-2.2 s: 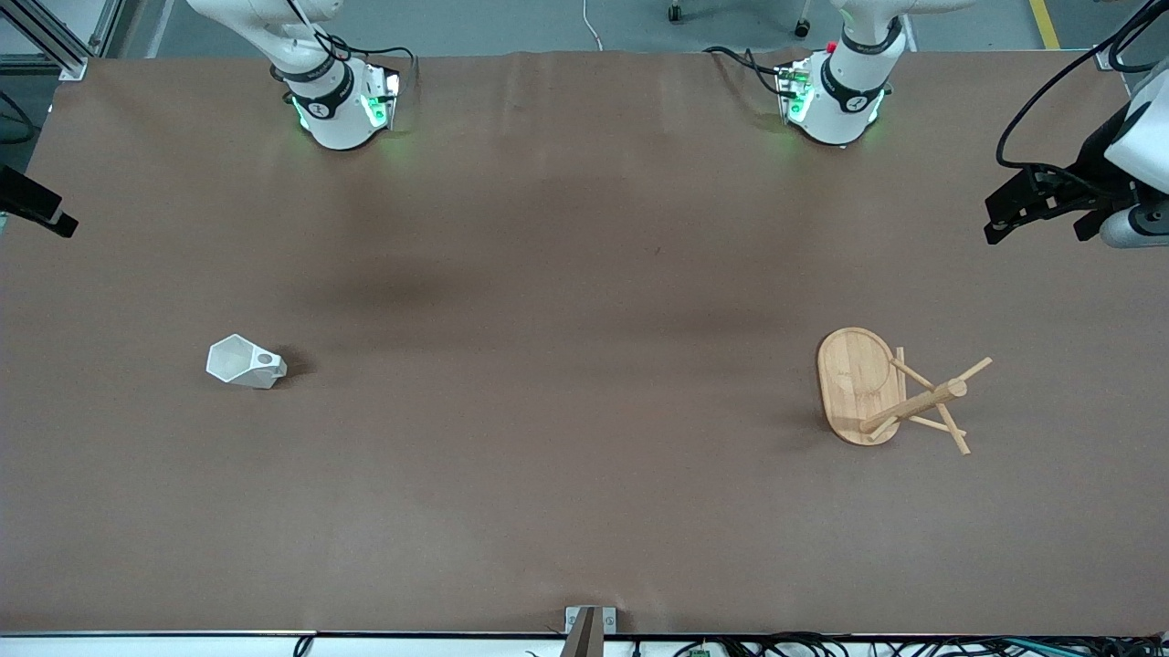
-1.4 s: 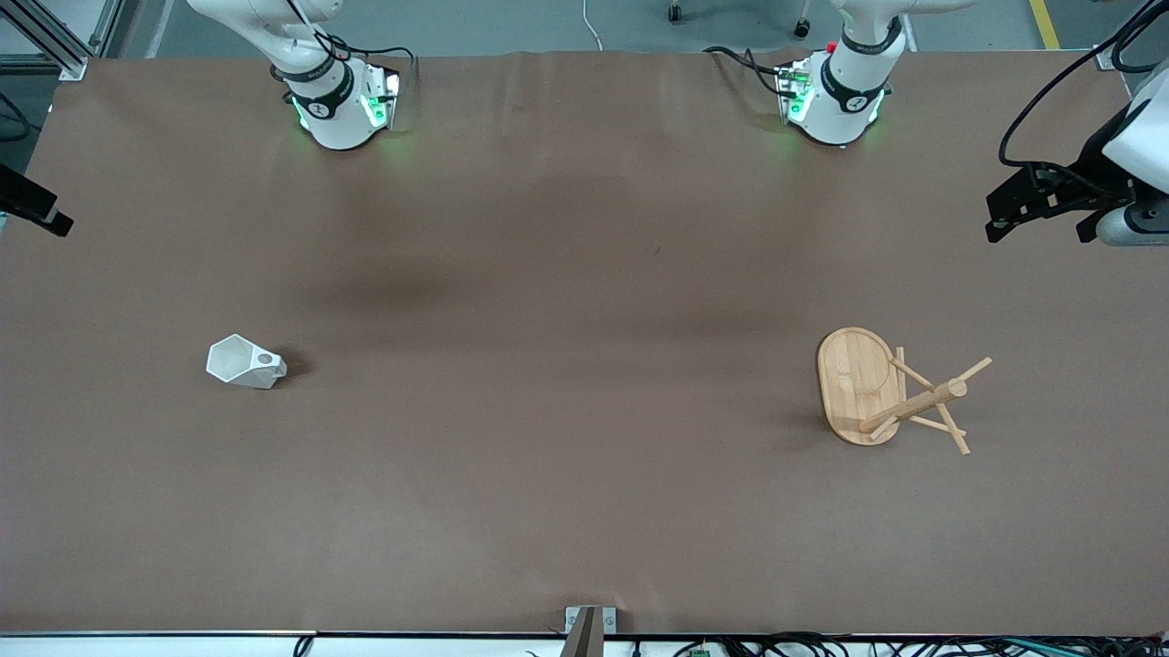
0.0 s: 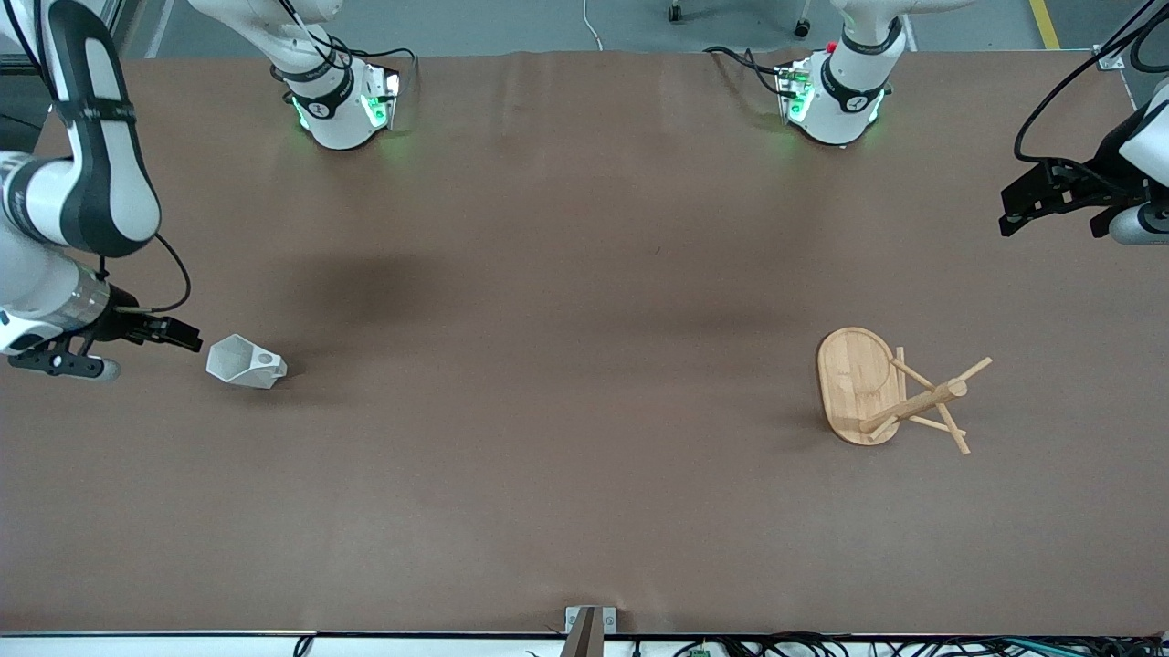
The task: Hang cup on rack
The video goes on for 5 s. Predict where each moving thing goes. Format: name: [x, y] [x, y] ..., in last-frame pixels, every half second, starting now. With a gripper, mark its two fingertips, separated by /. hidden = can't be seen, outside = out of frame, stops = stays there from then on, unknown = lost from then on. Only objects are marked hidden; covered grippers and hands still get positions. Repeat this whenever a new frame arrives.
white faceted cup: [245, 361] [245, 361] [245, 361] [247, 358] [251, 351] [255, 345] [334, 326] [429, 292] [474, 272] [497, 261] [521, 250]
robot's left gripper: [1006, 229]/[1090, 230] [1001, 233]/[1085, 234] [1005, 233]/[1089, 234] [1001, 239]/[1085, 240] [961, 260]/[1042, 265] [817, 262]/[890, 285] [690, 257]/[745, 294] [636, 238]/[676, 284] [609, 216]/[636, 269] [579, 176]/[604, 233] [570, 187]/[593, 242]
robot's right gripper: [141, 338]/[193, 345] [181, 351]/[228, 358] [193, 354]/[231, 359] [213, 356]/[223, 358] [219, 351]/[223, 351] [219, 344]/[222, 344] [322, 326]/[324, 326] [430, 289]/[431, 288] [485, 260]/[485, 259] [515, 257]/[515, 256] [515, 255]/[515, 254]

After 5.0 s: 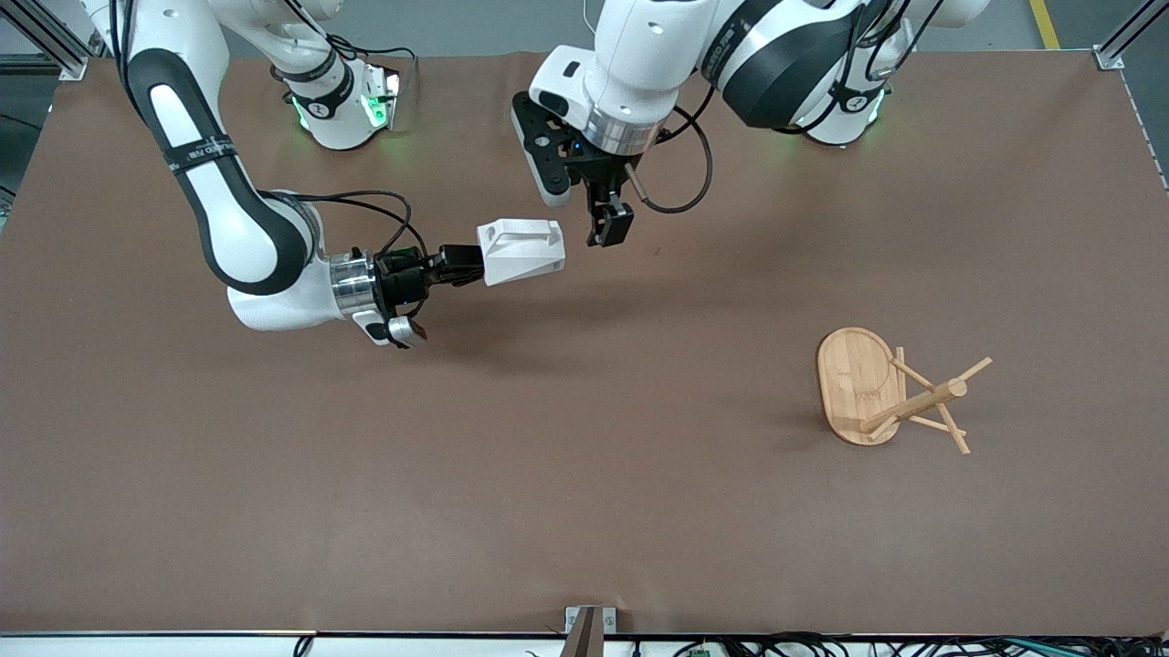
white faceted cup: [521, 250] [524, 246] [523, 243] [525, 239] [526, 237] [526, 237] [527, 240] [532, 250] [548, 272] [587, 316] [708, 369]
robot's left gripper: [570, 187]/[593, 242] [547, 186]/[565, 238] [544, 200]/[561, 248] [540, 208]/[555, 254] [540, 212]/[554, 256] [540, 213]/[554, 257] [545, 219]/[559, 262] [550, 226]/[564, 269] [557, 236]/[572, 279] [594, 278]/[626, 316] [701, 326]/[748, 353]
robot's right gripper: [515, 255]/[515, 254] [520, 250]/[520, 249] [519, 249]/[519, 247] [525, 241]/[525, 239] [524, 243]/[524, 242] [525, 244]/[524, 242] [525, 240]/[524, 235] [503, 258]/[499, 238] [376, 306]/[386, 284] [226, 310]/[265, 294] [121, 266]/[183, 263]

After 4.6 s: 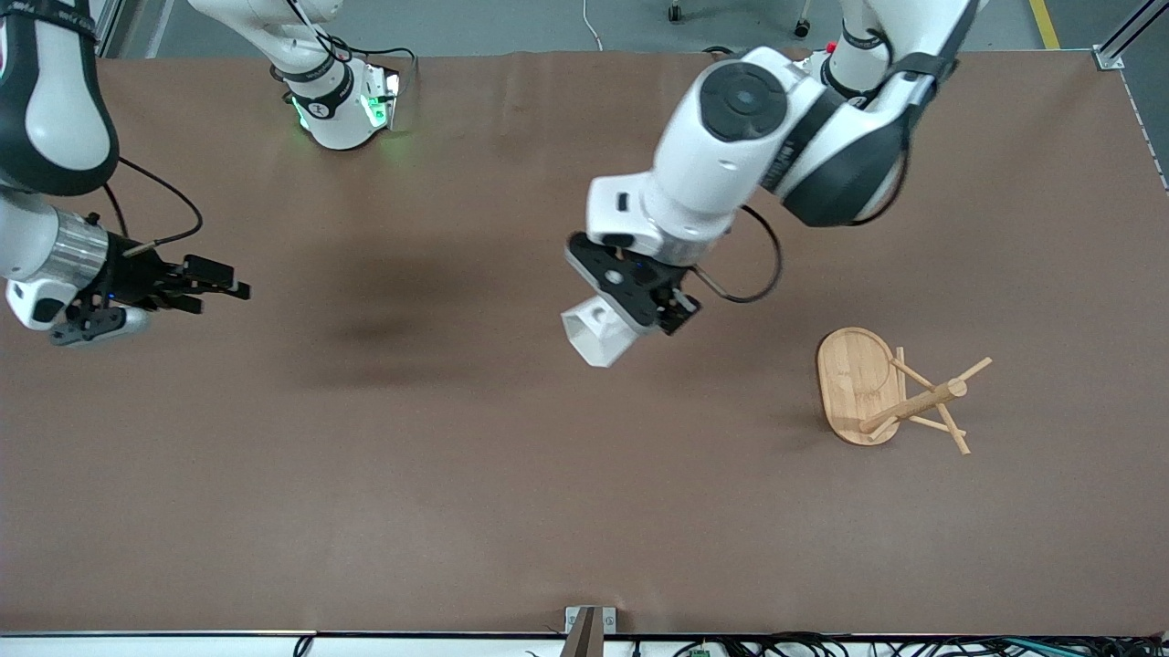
white faceted cup: [601, 328] [732, 379] [812, 369] [803, 348] [822, 351] [834, 360] [845, 365] [854, 365] [863, 366] [874, 368] [884, 370]
robot's left gripper: [610, 289]/[645, 326] [721, 334]/[770, 359] [793, 333]/[846, 344] [784, 316]/[832, 324] [813, 317]/[859, 333] [824, 325]/[866, 347] [837, 331]/[878, 353] [843, 330]/[884, 350] [856, 331]/[897, 351] [866, 332]/[907, 350] [871, 336]/[912, 353]
robot's right gripper: [204, 306]/[248, 293] [88, 245]/[155, 244] outside/[50, 225] outside/[50, 228] outside/[44, 237] stops

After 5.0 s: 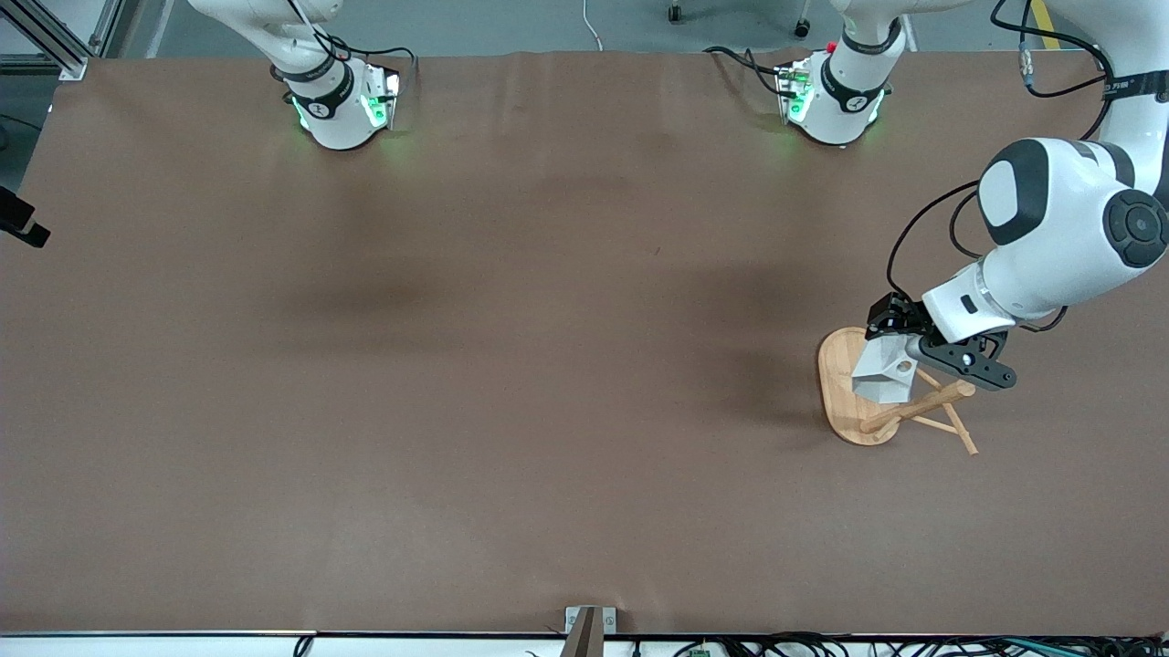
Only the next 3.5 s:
white faceted cup: [884, 370] [887, 375] [891, 380] [894, 389] stops
robot's left gripper: [871, 336]/[912, 353] [882, 343]/[924, 360] [878, 344]/[920, 362] [876, 342]/[930, 365] [894, 332]/[954, 343] [952, 296]/[1023, 296] [1015, 232]/[1093, 230] [960, 199]/[1039, 201]

